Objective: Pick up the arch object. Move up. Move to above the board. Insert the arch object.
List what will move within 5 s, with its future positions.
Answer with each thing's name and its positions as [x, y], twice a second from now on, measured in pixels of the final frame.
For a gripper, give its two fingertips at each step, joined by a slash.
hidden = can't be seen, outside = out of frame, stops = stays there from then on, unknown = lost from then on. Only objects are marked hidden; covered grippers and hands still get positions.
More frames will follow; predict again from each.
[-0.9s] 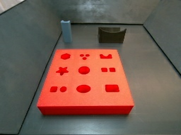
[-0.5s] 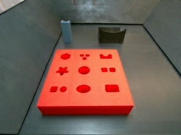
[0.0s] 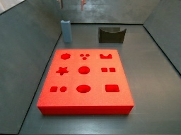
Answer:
blue arch-shaped peg: [66, 31] [66, 31] [66, 31] [66, 31] [66, 31] [66, 31] [65, 30] [64, 29] [64, 24] [67, 16] [74, 7]
gripper: [81, 11]/[63, 9] [77, 20]/[59, 18] [73, 26]/[56, 25] [72, 29]/[55, 28] [72, 29]/[55, 28] [72, 29]/[55, 27] [68, 28]/[60, 27] [68, 26]/[61, 26] [68, 22]/[61, 22] [70, 12]/[61, 12] outside

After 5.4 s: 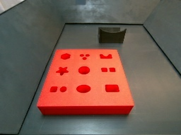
blue arch-shaped peg: [81, 1] hidden hidden [87, 0] [93, 6] [101, 22] [107, 38] [110, 42] [110, 46] [109, 50] [109, 55]
gripper: outside outside outside outside outside [110, 16]/[96, 15] [114, 35]/[102, 35] [117, 39]/[106, 39] [113, 39]/[101, 38] [116, 42]/[104, 42] [115, 53]/[104, 52]

